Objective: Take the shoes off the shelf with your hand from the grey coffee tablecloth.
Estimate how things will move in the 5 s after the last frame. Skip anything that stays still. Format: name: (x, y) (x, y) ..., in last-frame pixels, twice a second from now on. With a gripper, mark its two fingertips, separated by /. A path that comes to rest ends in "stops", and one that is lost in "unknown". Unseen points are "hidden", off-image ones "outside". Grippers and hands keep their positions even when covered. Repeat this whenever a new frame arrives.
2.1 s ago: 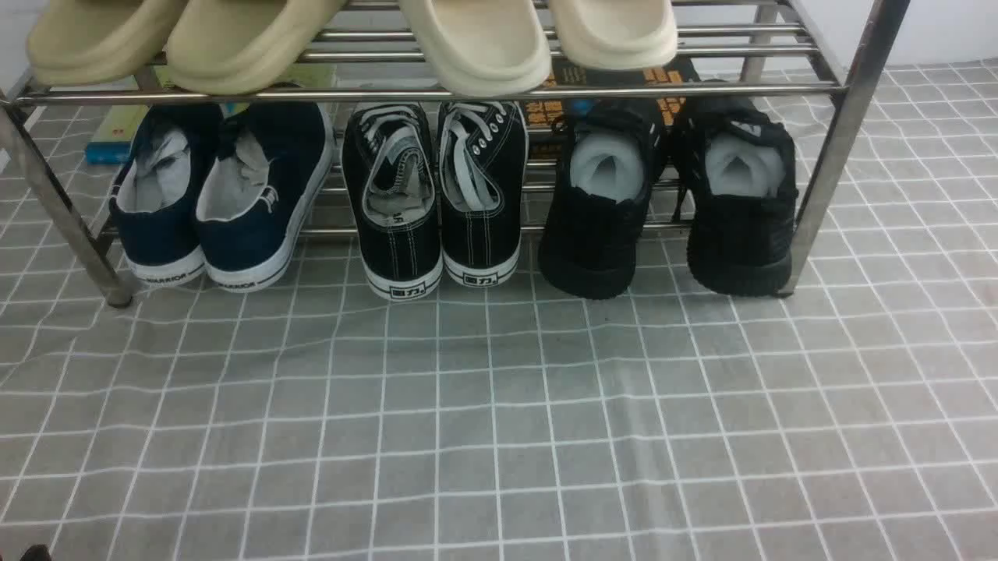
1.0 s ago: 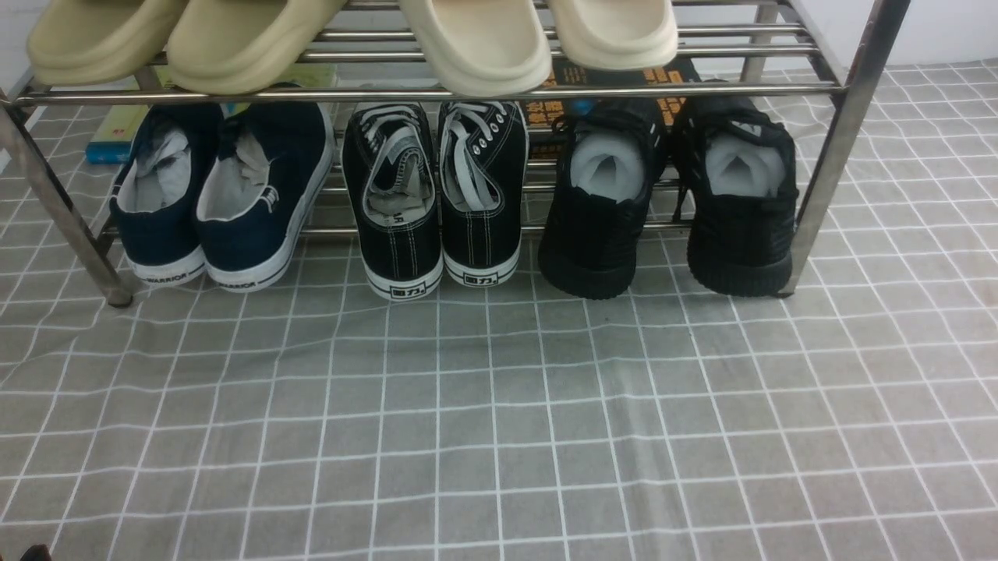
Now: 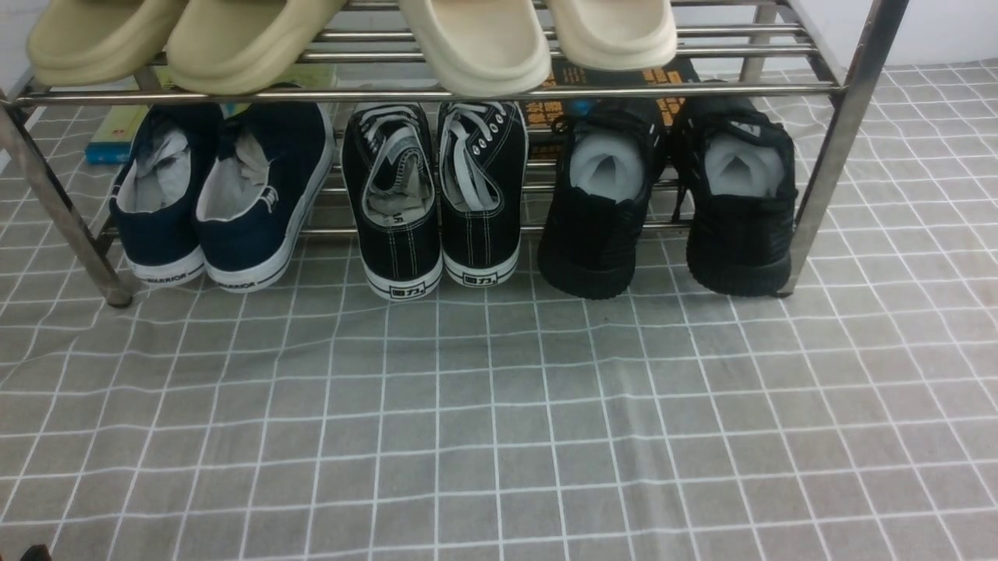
black knit sneaker: (602, 193) (602, 193) (602, 193) (604, 202) (607, 221) (618, 291) (628, 382) (597, 394) (588, 419) stops
black knit sneaker with white tongue label: (738, 192) (738, 192) (738, 192) (738, 192) (738, 192) (738, 192) (738, 192) (738, 192) (738, 192) (741, 204) (758, 282)
robot's right gripper: outside (809, 350)/(823, 346) (601, 227)/(661, 199) (539, 222)/(592, 192) (596, 246)/(599, 244) (583, 328)/(586, 325) (595, 420)/(598, 417) (553, 437)/(578, 411) (662, 212)/(728, 177) (691, 231)/(731, 213) (755, 331)/(757, 330)

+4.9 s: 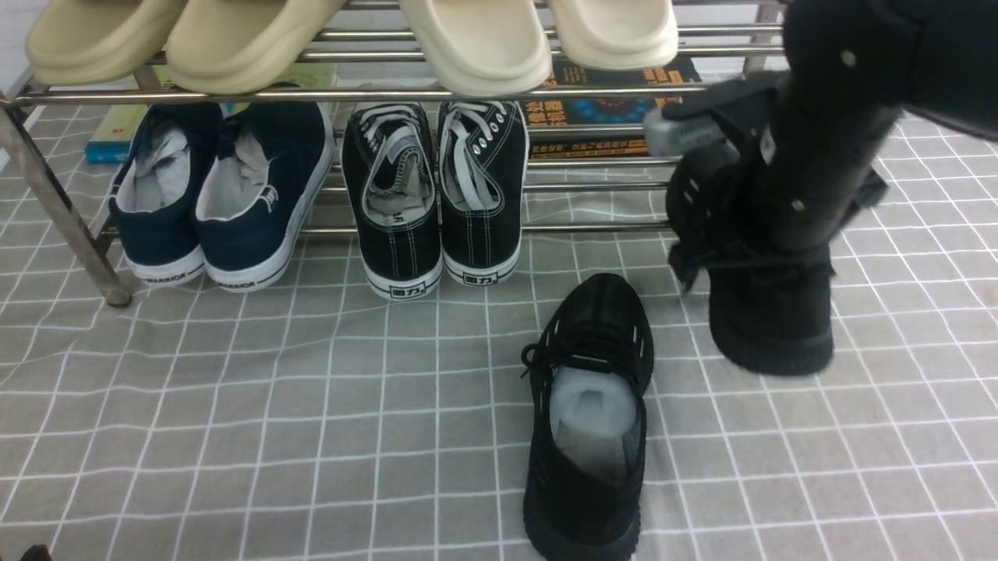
black knit sneaker with white tongue label: (755, 252) (770, 402) (756, 399) (738, 415) stops
robot's right gripper: (746, 287)/(748, 286) (748, 426)/(750, 425) (720, 420)/(723, 418) (696, 453)/(705, 448) (749, 436)/(800, 409) (947, 443)/(947, 443) (897, 464)/(898, 464) (898, 472)/(900, 471) outside outside outside

